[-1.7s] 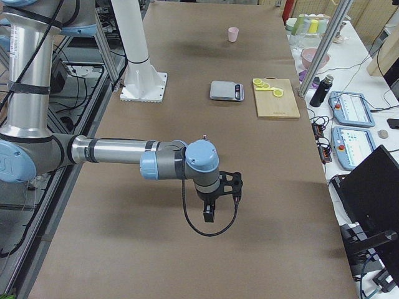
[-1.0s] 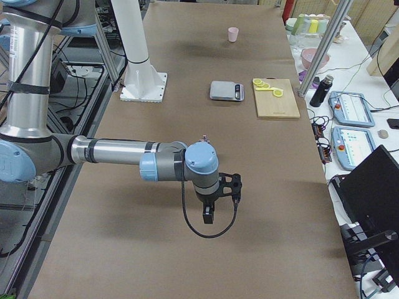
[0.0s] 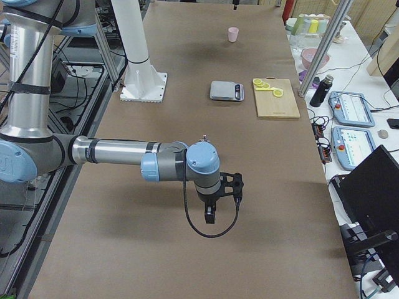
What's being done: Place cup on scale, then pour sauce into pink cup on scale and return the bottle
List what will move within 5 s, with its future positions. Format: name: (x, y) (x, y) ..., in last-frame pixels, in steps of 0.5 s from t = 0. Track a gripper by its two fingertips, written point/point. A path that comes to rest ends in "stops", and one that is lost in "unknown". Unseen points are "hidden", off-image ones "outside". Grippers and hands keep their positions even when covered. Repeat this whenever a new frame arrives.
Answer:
pink cup: (233, 34) (233, 34) (233, 34) (233, 34) (233, 34) (233, 34) (233, 34) (231, 39) (229, 43) (227, 48) (229, 55)
robot's left gripper: (231, 6)/(232, 12) (231, 18)/(232, 23) (230, 24)/(231, 29) (230, 28)/(230, 30) (230, 29)/(230, 31) (230, 30)/(230, 31) (231, 30)/(231, 30) (231, 27)/(231, 27) (229, 31)/(229, 31) (224, 43)/(225, 43) (222, 50)/(222, 51)
robot's right gripper: (213, 195)/(212, 219) (213, 197)/(212, 220) (212, 201)/(212, 225) (213, 202)/(213, 226) (213, 202)/(214, 225) (206, 203)/(208, 226) (193, 195)/(200, 216) (191, 190)/(203, 209) (193, 184)/(209, 198) (192, 180)/(208, 193) (193, 180)/(209, 192)

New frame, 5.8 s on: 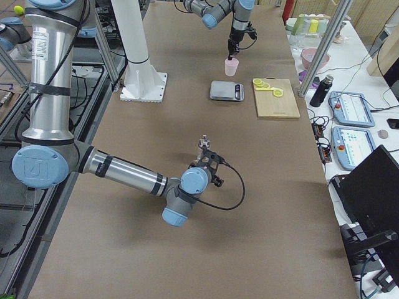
pink cup: (231, 67) (229, 72) (228, 78) (226, 83) stops
robot's left gripper: (228, 61)/(228, 61) (226, 68)/(227, 68) (224, 74)/(224, 74) (222, 77)/(223, 77) (222, 77)/(223, 78) (222, 71)/(225, 77) (222, 56)/(226, 63) (225, 35)/(227, 41) (230, 20)/(231, 25) (230, 9)/(231, 15) (231, 0)/(230, 6)
robot's right gripper: (200, 169)/(217, 178) (204, 160)/(220, 170) (198, 157)/(213, 167) (193, 156)/(209, 165) (193, 154)/(210, 162) (194, 152)/(210, 159) (193, 150)/(210, 157) (193, 149)/(209, 156) (192, 149)/(208, 155) (194, 149)/(208, 154) (196, 147)/(211, 152)

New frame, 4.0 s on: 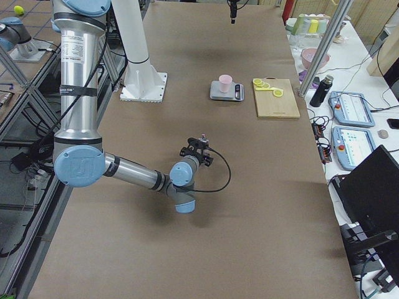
clear glass sauce bottle: (202, 151) (203, 151) (203, 150) (205, 148) (210, 144) (216, 140) (224, 127) (233, 112) (231, 102) (229, 98) (228, 96)
robot's left gripper: (230, 20)/(231, 25) (230, 9)/(231, 15) (231, 0)/(230, 6) outside/(230, 1) outside/(231, 3) outside/(227, 3) outside/(222, 3) stops
robot's right gripper: (192, 149)/(208, 155) (194, 149)/(208, 154) (196, 147)/(211, 152) (199, 146)/(212, 151) (200, 146)/(212, 150) (210, 137)/(221, 141) (226, 122)/(237, 127) (232, 107)/(243, 112) (229, 95)/(239, 99) (225, 93)/(235, 96) (224, 96)/(234, 98)

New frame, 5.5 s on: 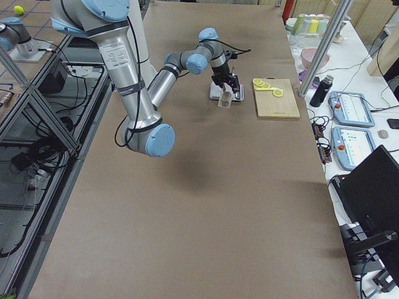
robot's right gripper: (225, 92)/(235, 93) (226, 90)/(235, 91) (225, 93)/(234, 93) (228, 95)/(238, 94) (227, 94)/(236, 93) (221, 95)/(230, 93) (217, 97)/(226, 94) (217, 97)/(226, 94) (221, 95)/(230, 92) (226, 96)/(235, 93) (227, 98)/(236, 95)

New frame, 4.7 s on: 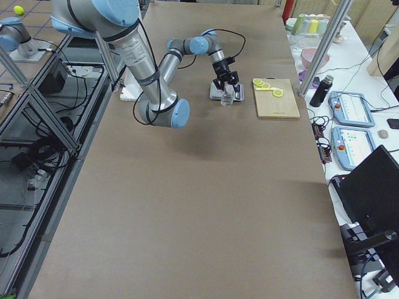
clear glass sauce bottle: (228, 93) (227, 94) (225, 94) (222, 92) (220, 91) (221, 91) (221, 90) (222, 88) (222, 86) (229, 85) (237, 84)
robot's right gripper: (227, 96)/(236, 93) (226, 98)/(235, 95) (223, 97)/(232, 94) (220, 97)/(229, 93) (218, 96)/(227, 92) (218, 96)/(228, 92) (219, 96)/(228, 91) (219, 95)/(228, 91) (221, 91)/(230, 86) (225, 86)/(234, 83) (232, 85)/(242, 83)

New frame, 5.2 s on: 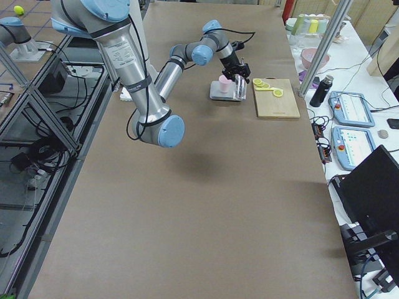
clear glass sauce bottle: (241, 84) (248, 99) (253, 113) (251, 125) (249, 137) (244, 141) (240, 145) (237, 148) (235, 152) (233, 155) (233, 155)
robot's right gripper: (237, 85)/(247, 84) (245, 90)/(255, 91) (253, 114)/(264, 117) (253, 127)/(264, 132) (246, 130)/(257, 135) (239, 131)/(250, 137) (236, 138)/(246, 145) (234, 142)/(244, 149) (232, 146)/(242, 153) (230, 149)/(239, 157) (229, 149)/(239, 156)

